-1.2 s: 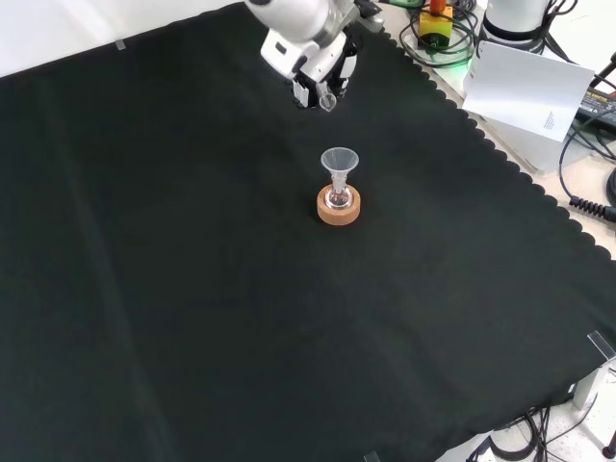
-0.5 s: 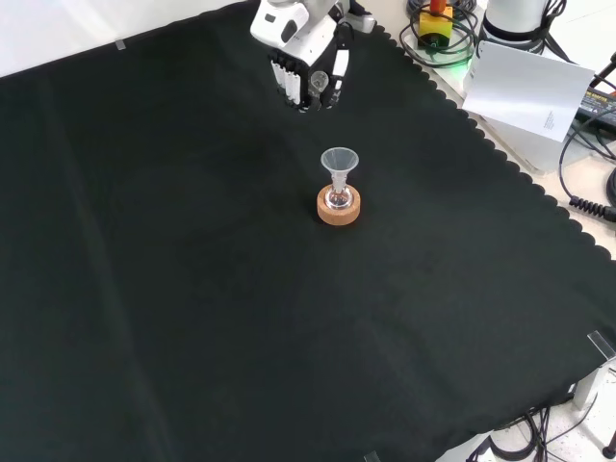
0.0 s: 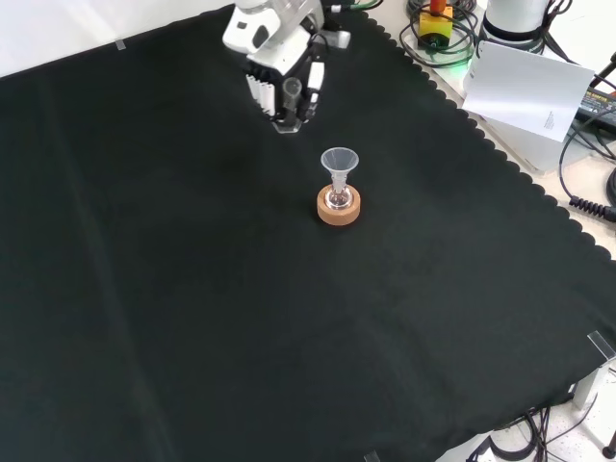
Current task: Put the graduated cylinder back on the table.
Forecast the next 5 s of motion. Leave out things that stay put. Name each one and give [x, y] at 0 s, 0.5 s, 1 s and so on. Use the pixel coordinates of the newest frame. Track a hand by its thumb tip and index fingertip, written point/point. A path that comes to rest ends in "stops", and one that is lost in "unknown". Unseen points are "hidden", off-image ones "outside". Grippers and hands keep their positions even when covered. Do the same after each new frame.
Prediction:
clear graduated cylinder: [289, 105] [264, 115] [254, 122] [245, 131] [240, 144] [236, 155] [236, 159] [237, 162] [237, 165] stops
white robot hand: [303, 117]/[282, 119] [277, 127]/[255, 128] [265, 134]/[243, 135] [257, 144]/[235, 144] [250, 157]/[229, 157] [246, 168]/[226, 169] [247, 173]/[227, 174] [249, 176]/[228, 177] [250, 174]/[224, 177] [250, 170]/[216, 175] [250, 167]/[209, 174]

